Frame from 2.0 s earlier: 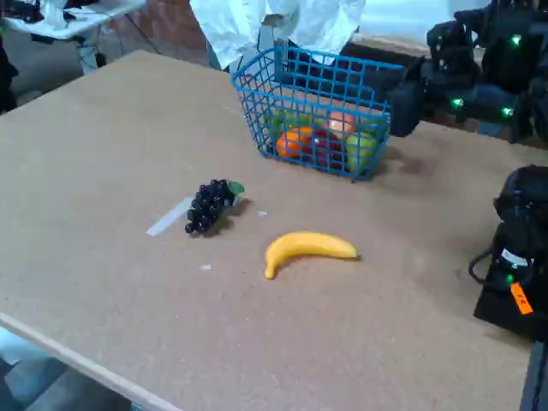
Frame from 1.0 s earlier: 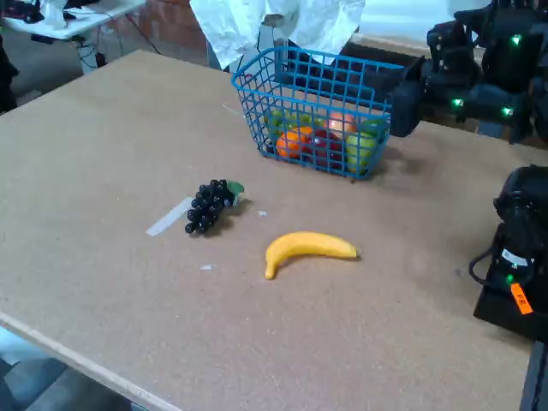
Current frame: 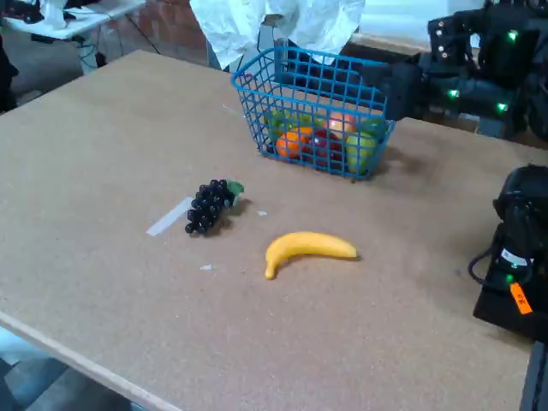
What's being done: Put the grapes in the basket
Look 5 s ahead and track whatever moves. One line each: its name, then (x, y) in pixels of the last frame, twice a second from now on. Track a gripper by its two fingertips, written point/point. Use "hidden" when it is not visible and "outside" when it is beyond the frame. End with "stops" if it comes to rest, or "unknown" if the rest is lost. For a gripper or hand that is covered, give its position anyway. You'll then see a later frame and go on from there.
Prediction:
gripper: (359, 69)/(359, 69) (309, 45)/(309, 45) (199, 68)/(199, 68) (162, 145)/(182, 143) (197, 139)/(227, 138) (208, 165)/(238, 172) (217, 182)/(248, 187) (190, 184)/(219, 190) (183, 192)/(212, 197) (193, 196)/(223, 199) (204, 195)/(212, 196)

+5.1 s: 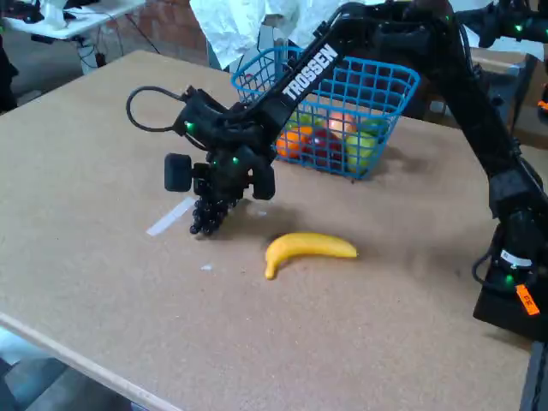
dark purple grape bunch: (216, 209) (209, 178) (202, 118) (233, 66) (285, 24) (338, 46) (353, 65) (352, 62) (346, 111) (345, 116) (345, 116)
gripper: (204, 195)/(212, 196) (196, 165)/(204, 165) (195, 92)/(204, 90) (220, 25)/(229, 21) outside (331, 20)/(339, 18) (350, 40)/(357, 39) (333, 36)/(356, 35) (324, 39)/(354, 39) stops

